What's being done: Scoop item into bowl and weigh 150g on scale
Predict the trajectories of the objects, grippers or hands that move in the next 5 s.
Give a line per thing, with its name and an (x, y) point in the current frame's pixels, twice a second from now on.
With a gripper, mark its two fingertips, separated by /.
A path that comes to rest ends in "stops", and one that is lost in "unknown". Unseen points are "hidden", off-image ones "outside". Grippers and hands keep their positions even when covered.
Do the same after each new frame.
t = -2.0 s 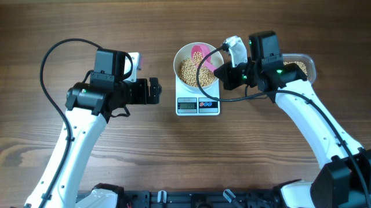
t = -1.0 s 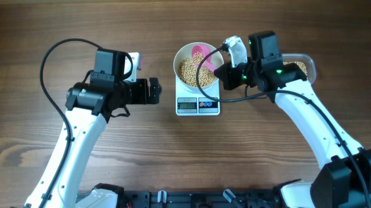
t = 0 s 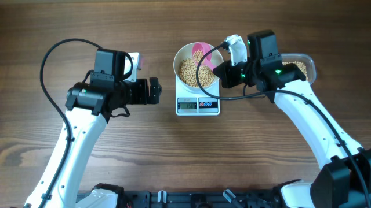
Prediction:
pink scoop: (203, 54) (234, 35) (296, 53) (312, 66) (305, 66) (299, 74) (292, 77) stops
robot's right gripper: (215, 71)/(215, 71) (246, 53)/(246, 53) (300, 71)/(300, 71) (317, 80)/(317, 80) (305, 81)/(305, 81) (303, 79)/(304, 81) (293, 71)/(313, 89) (296, 97)/(322, 113) (290, 120)/(318, 135) (306, 103)/(327, 125) (295, 110)/(330, 116)

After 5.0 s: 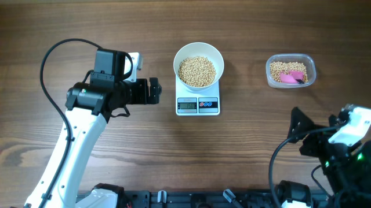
robot's left gripper: (132, 89)/(161, 89) (132, 89)/(161, 89) (132, 89)/(161, 89) (132, 89)/(161, 89) (132, 89)/(161, 89) (132, 89)/(161, 89) (132, 89)/(161, 89) (136, 89)/(164, 91) (141, 91)/(169, 94) stops
robot's right gripper: (295, 110)/(330, 116) (282, 122)/(320, 121) (269, 108)/(304, 104) stops

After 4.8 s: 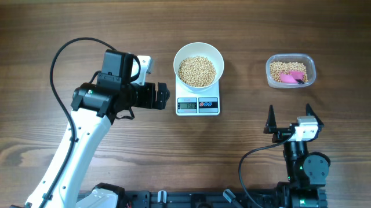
robot's left gripper: (141, 91)/(169, 94) (140, 93)/(168, 97) (149, 94)/(176, 103) (142, 95)/(171, 104) (118, 99)/(148, 105) (106, 108)/(138, 112) (101, 108)/(133, 110) (102, 109)/(133, 112) (100, 110)/(131, 111) (95, 111)/(127, 110) (95, 111)/(127, 110)

